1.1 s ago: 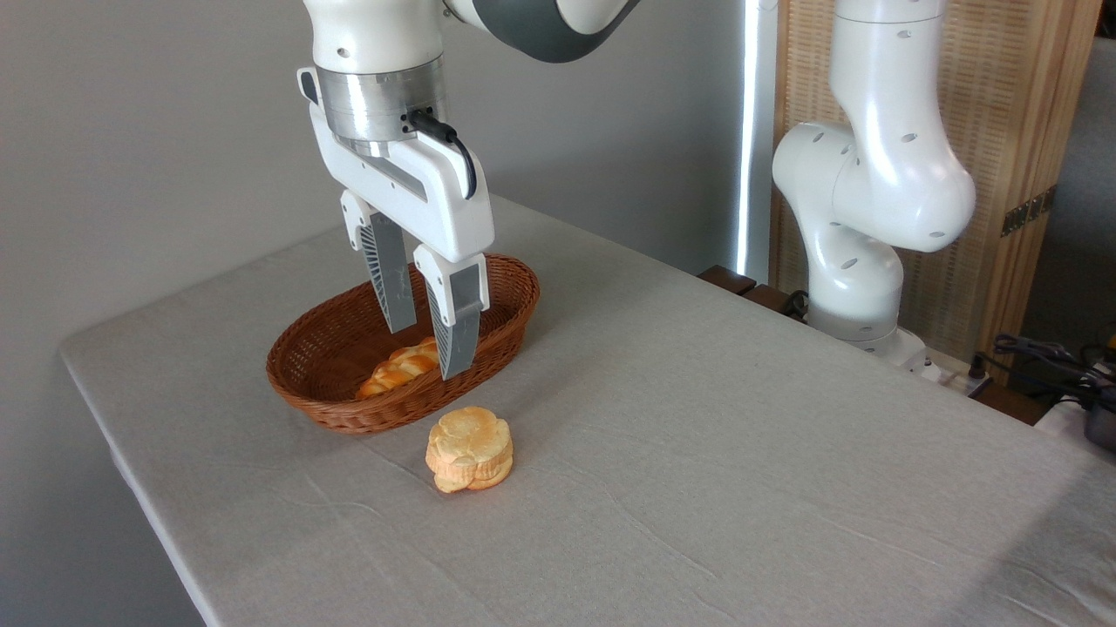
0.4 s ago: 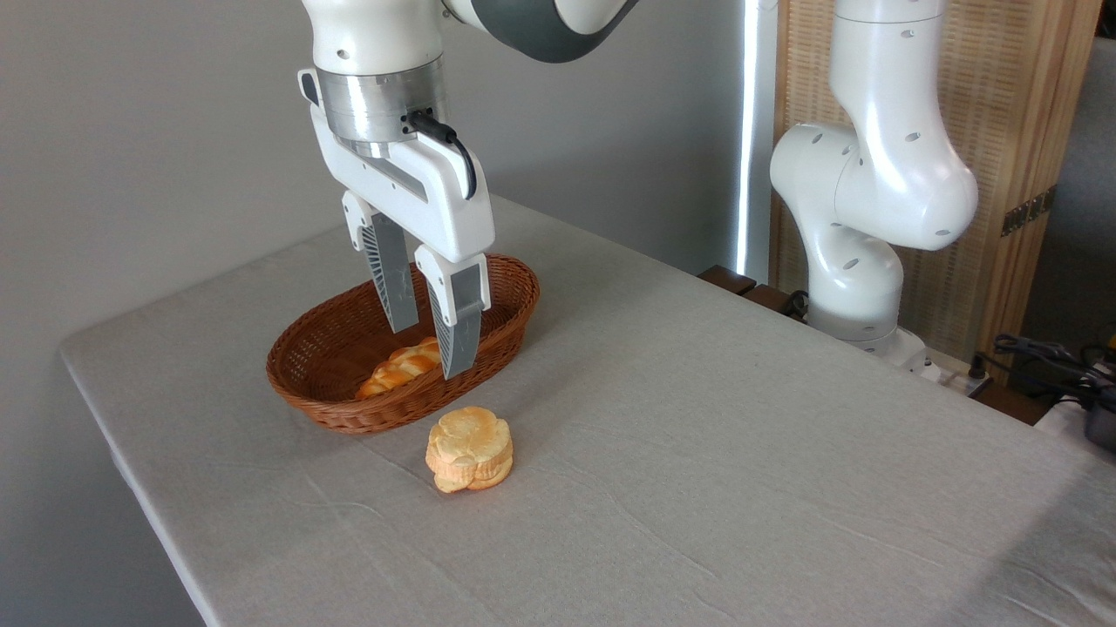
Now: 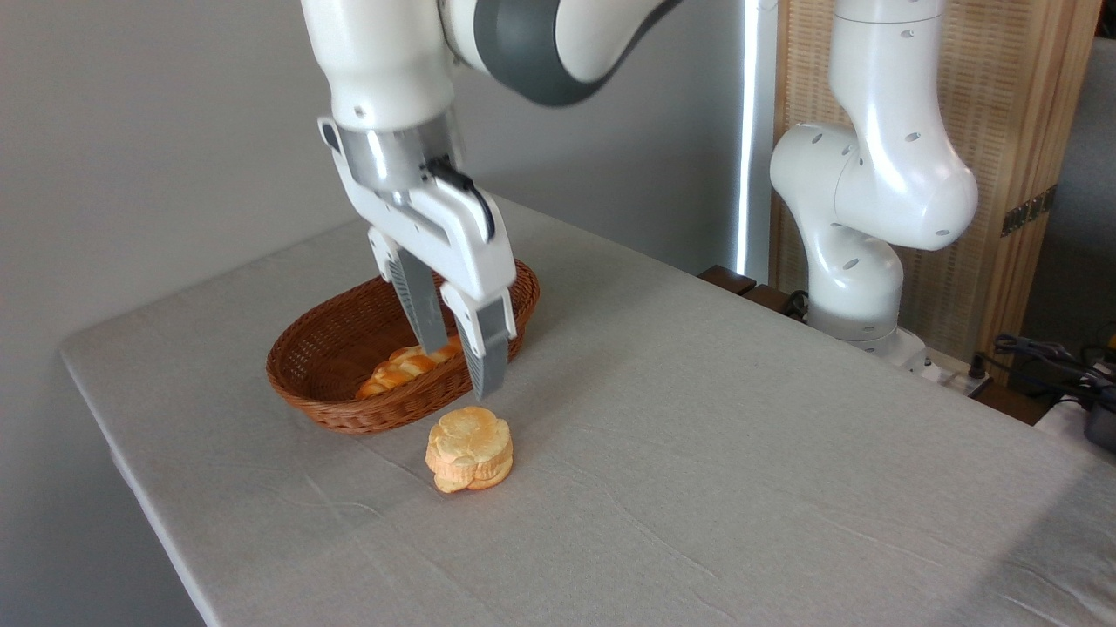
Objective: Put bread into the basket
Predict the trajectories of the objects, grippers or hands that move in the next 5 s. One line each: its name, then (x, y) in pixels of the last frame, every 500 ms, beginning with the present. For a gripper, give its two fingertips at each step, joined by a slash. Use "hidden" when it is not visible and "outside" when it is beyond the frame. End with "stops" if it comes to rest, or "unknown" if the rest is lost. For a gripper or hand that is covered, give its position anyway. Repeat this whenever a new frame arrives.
round golden bread bun: (469, 449) (469, 449) (469, 449) (469, 449) (471, 453) (471, 454) (471, 454) (447, 427) (410, 354) (395, 309) (398, 328)
robot gripper: (436, 348)/(488, 394) (446, 402)/(499, 448) (445, 430)/(492, 468) (445, 434)/(492, 472) (448, 441)/(486, 468) (453, 446)/(482, 464) (455, 447)/(478, 460) (432, 417)/(454, 431) (394, 344)/(415, 356) (380, 302)/(400, 312) (378, 311)/(403, 330)

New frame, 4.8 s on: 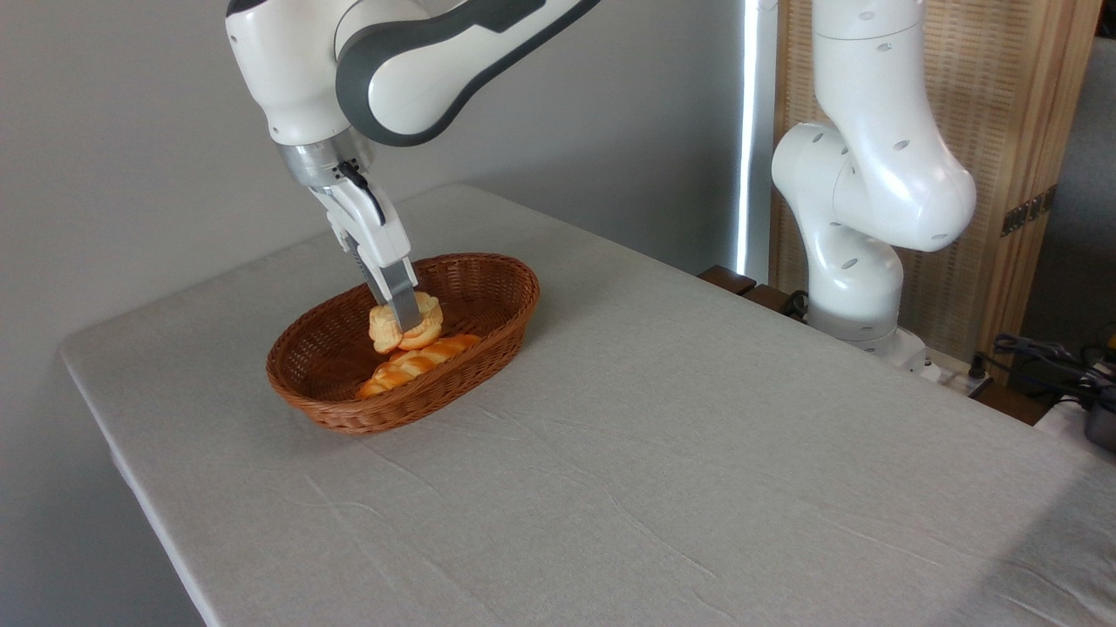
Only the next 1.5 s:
robot gripper: (392, 319)/(412, 327) (356, 300)/(391, 333) (363, 315)/(408, 357) (368, 324)/(418, 371)

